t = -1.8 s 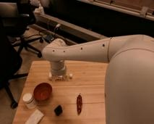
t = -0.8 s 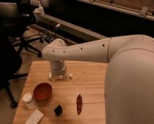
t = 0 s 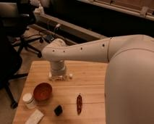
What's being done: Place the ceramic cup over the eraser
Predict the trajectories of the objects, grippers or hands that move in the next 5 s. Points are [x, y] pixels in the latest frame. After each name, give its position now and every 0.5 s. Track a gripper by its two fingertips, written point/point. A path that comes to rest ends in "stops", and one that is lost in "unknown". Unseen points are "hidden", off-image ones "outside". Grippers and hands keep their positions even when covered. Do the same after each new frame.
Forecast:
white ceramic cup: [30, 101] [30, 101] [30, 101] [30, 101] [30, 101] [30, 101] [29, 101] [29, 101] [29, 101] [28, 100] [33, 99]
robot's right gripper: [53, 81]/[68, 79] [53, 81]/[68, 79] [45, 83]/[59, 77] [29, 95]/[41, 83] [20, 100]/[34, 88] [22, 104]/[34, 91] [20, 108]/[32, 94] [21, 107]/[32, 93] [21, 106]/[30, 94] [24, 100]/[26, 97] [25, 95]/[28, 92]

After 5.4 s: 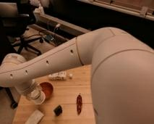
white ceramic cup: [38, 97] [45, 99] [49, 100] [52, 102] [53, 103] [53, 105] [54, 106] [57, 106] [58, 106] stops
robot's right gripper: [32, 95]/[35, 92] [40, 96]/[43, 93] [45, 97]/[49, 95] [48, 98]/[51, 96] [50, 100]/[53, 98] [49, 101]/[52, 98] [50, 102]/[53, 100] [52, 102]/[56, 99] [55, 102]/[58, 100] [54, 102]/[58, 100] [55, 101]/[58, 99]

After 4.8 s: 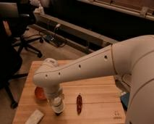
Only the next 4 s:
white ceramic cup: [58, 105] [58, 105] [58, 106] [59, 107] [59, 108] [60, 108] [61, 109] [62, 108] [69, 95]
black eraser: [58, 110] [58, 110] [58, 110] [58, 110] hidden hidden hidden hidden [66, 103]
robot's right gripper: [55, 101]/[58, 99] [54, 101]/[58, 99] [55, 102]/[58, 100] [56, 104]/[59, 101] [56, 104]/[59, 102] [56, 105]/[60, 102] [52, 107]/[66, 98] [53, 108]/[69, 96] [52, 108]/[69, 96]

